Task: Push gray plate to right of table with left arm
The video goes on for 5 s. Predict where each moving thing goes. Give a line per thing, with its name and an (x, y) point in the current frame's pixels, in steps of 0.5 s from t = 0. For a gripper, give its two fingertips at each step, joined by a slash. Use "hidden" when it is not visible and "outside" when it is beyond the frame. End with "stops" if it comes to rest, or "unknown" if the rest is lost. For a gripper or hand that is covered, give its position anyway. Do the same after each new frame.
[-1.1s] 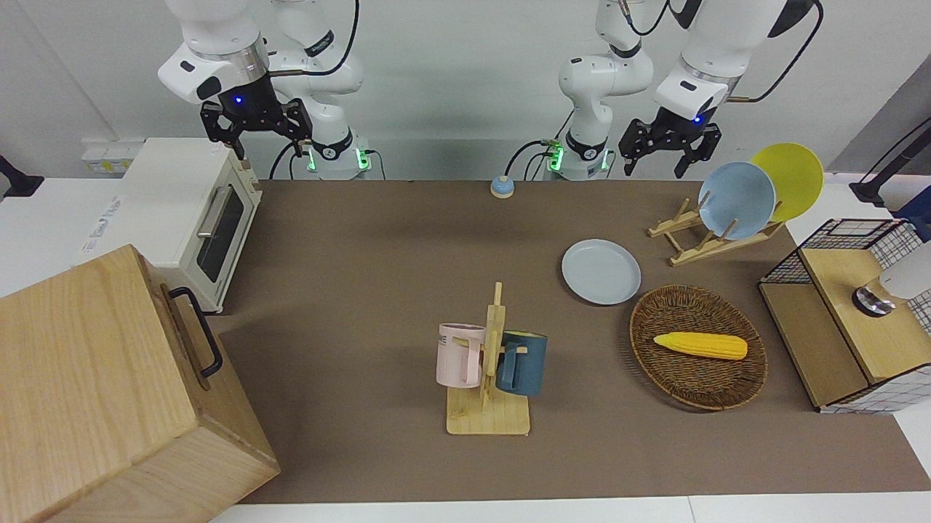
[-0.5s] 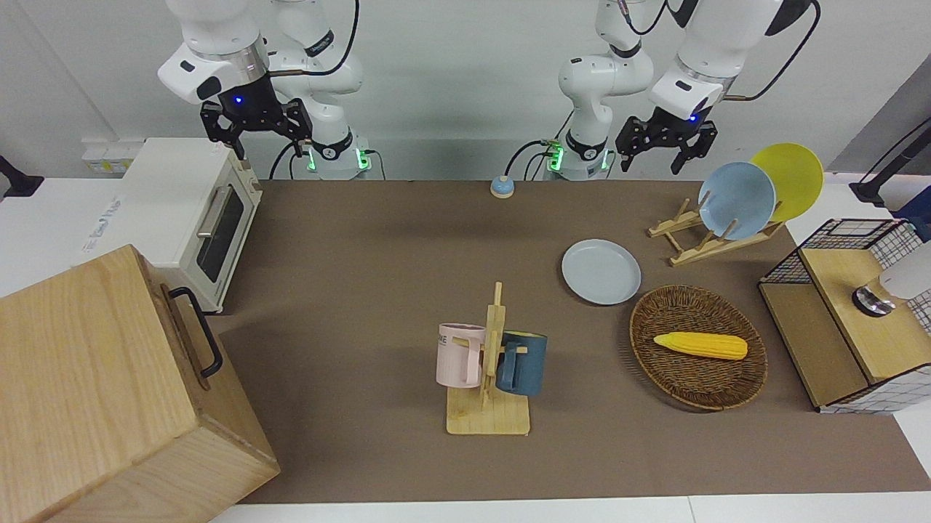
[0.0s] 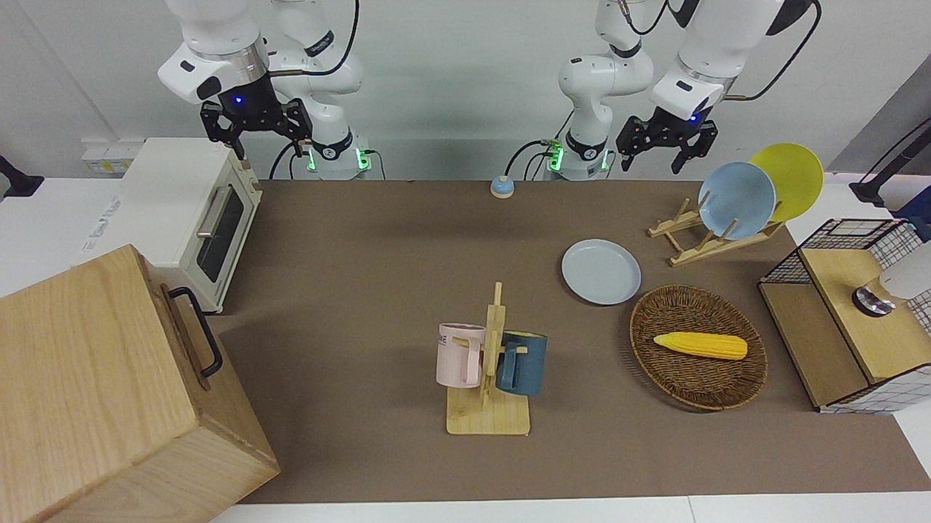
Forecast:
robot's left gripper: (626, 168)/(672, 170) (626, 167)/(672, 169) (627, 166)/(673, 168) (630, 170)/(675, 171) (639, 195)/(681, 196) (633, 222)/(671, 223) (629, 249)/(664, 252) (629, 260)/(651, 262) (636, 261)/(639, 262) (631, 260)/(632, 260) (596, 260)/(597, 260)

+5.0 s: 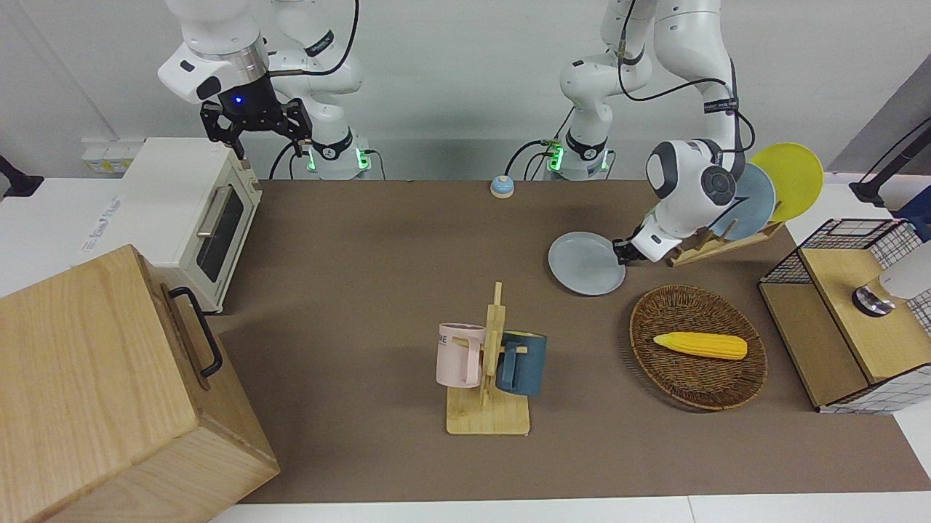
gray plate: (586, 263) (555, 261) (468, 251) (433, 250) (428, 251) (407, 253) stops
robot's left gripper: (596, 260)/(597, 260) (544, 252)/(545, 252) (488, 242)/(489, 242) (456, 244)/(457, 243) (440, 243)/(442, 243) (429, 245)/(454, 243) (467, 244)/(502, 244) (535, 235)/(572, 239) (574, 221)/(614, 223) (601, 191)/(646, 192) (619, 182)/(665, 181)

